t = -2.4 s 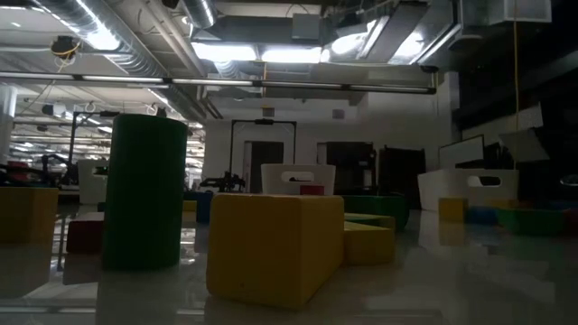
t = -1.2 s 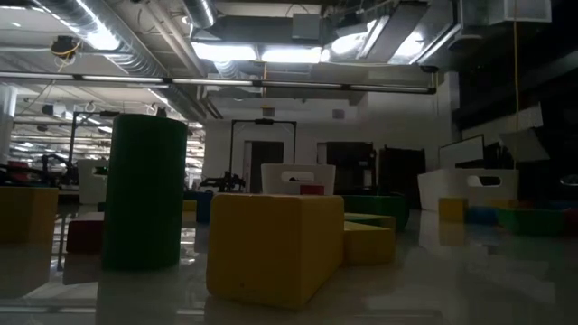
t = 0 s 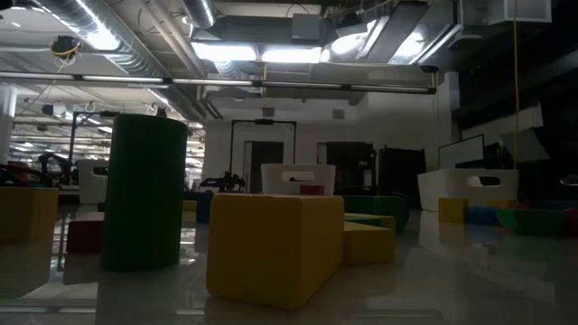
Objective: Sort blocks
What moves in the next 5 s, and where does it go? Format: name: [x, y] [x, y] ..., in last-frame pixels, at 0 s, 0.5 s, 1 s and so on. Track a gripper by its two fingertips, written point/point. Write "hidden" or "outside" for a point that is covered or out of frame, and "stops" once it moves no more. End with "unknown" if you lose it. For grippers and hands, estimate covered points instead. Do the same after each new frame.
robot's right gripper: outside outside outside outside outside/[194, 29] [131, 10]/[145, 71] [128, 43]/[145, 90] [136, 86]/[151, 120] [131, 77]/[148, 114] [104, 153]/[131, 166] [111, 159]/[125, 165]

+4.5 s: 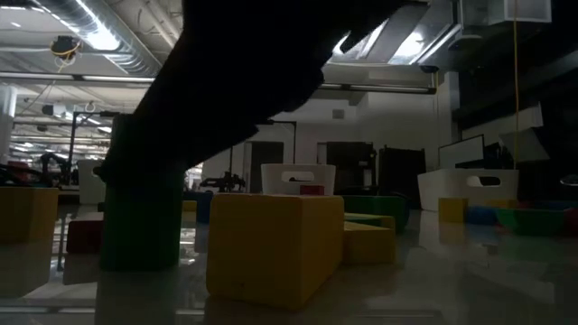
green cylinder block: [144, 191] [142, 191] [188, 42] [310, 22] [384, 11] hidden hidden hidden hidden hidden hidden
robot's left gripper: outside outside outside outside outside [35, 85]/[18, 33] [34, 85]/[19, 33] [62, 94]/[54, 49] [76, 115]/[55, 84] [43, 138]/outside [34, 197]/outside
robot's right gripper: [104, 153]/[131, 166] [111, 159]/[125, 165] outside/[175, 31] outside outside/[377, 9] outside outside outside outside outside outside

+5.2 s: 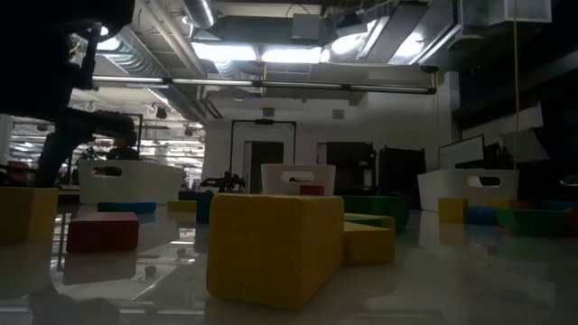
flat dark red block: hidden hidden hidden hidden [17, 170] [42, 145] [92, 129] [123, 127] [135, 138] hidden hidden
robot's left gripper: [31, 205]/outside [16, 223]/outside [9, 220]/outside [19, 207]/outside [19, 174]/outside [44, 134]/[23, 132] [99, 129]/[85, 129] [133, 127]/[127, 129] [136, 143]/[134, 146] [129, 152]/[127, 159] [127, 153]/[128, 160]
robot's right gripper: outside outside outside outside outside outside outside outside outside outside [557, 56]/[540, 69]

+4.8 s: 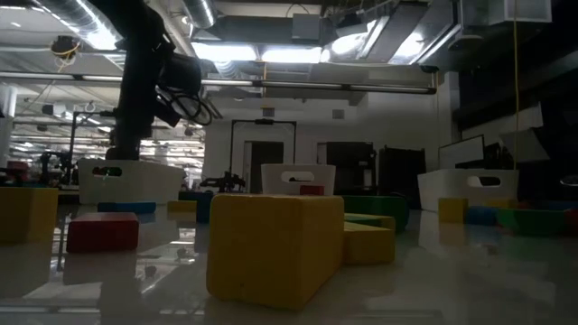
yellow cube block: [452, 210] [452, 210] [452, 210] [452, 210] [452, 210] [452, 210] [452, 210] [451, 210] [434, 180] [431, 149] hidden
robot's right gripper: outside [471, 115]/[466, 114] [432, 147]/[438, 146] [428, 150]/[435, 149] [431, 167]/[440, 165] [444, 191]/[454, 184] [457, 215]/[465, 209] [455, 220]/[459, 217] [441, 186]/[444, 183] [438, 152]/[439, 148] [452, 155]/[456, 149]

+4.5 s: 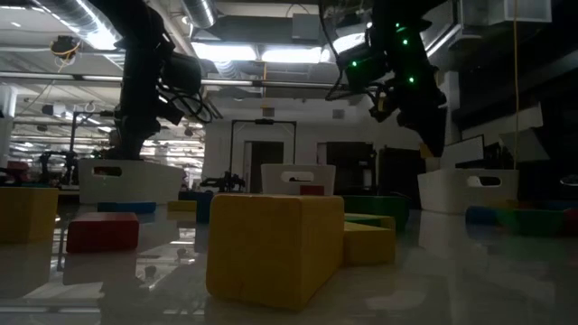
flat blue block: [126, 208] [126, 208] [126, 208] [126, 208] [126, 208] [126, 208] [125, 208] [123, 208] [130, 203] [171, 171] [236, 133]
robot's left gripper: [129, 158]/[131, 163] [131, 155]/[134, 160] [134, 122]/[142, 123] [140, 114]/[153, 105] [118, 132]/[132, 125] [131, 176]/[145, 174] [122, 202]/[135, 205] [123, 206]/[130, 209] [125, 204]/[127, 204] [141, 183]/[143, 178] [244, 137]/[247, 126]
robot's right gripper: [438, 152]/[439, 148] [452, 155]/[456, 149] [439, 162]/[448, 154] [444, 161]/[453, 154] [445, 161]/[453, 154] [441, 161]/[450, 155] [441, 161]/[449, 155] [442, 160]/[449, 154] [429, 135]/[436, 131] [434, 120]/[434, 119] [457, 102]/[455, 102]

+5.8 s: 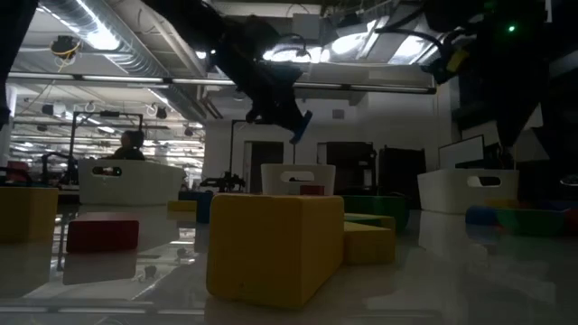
flat blue block: [301, 127] [294, 184] stops
small yellow block: [501, 210] [501, 210] [501, 210] [501, 210] [501, 210] [500, 210] [489, 205] [468, 187] [438, 142] [444, 142] [449, 143]
robot's left gripper: [298, 130]/[303, 127] [296, 154]/[305, 150] [296, 155]/[305, 151] [289, 161]/[299, 157] [280, 168]/[289, 165] [288, 155]/[297, 152] [283, 111]/[289, 105] [223, 97]/[220, 86] [184, 74]/[170, 54] [153, 56]/[132, 28] [163, 38]/[139, 5]
robot's right gripper: [506, 142]/[506, 133] [502, 174]/[506, 165] [503, 198]/[509, 189] [488, 200]/[496, 194] [488, 202]/[497, 197] [482, 210]/[492, 206] [488, 217]/[495, 214] [449, 195]/[454, 193] [427, 137]/[431, 133] [444, 142]/[450, 135] [441, 149]/[450, 144]

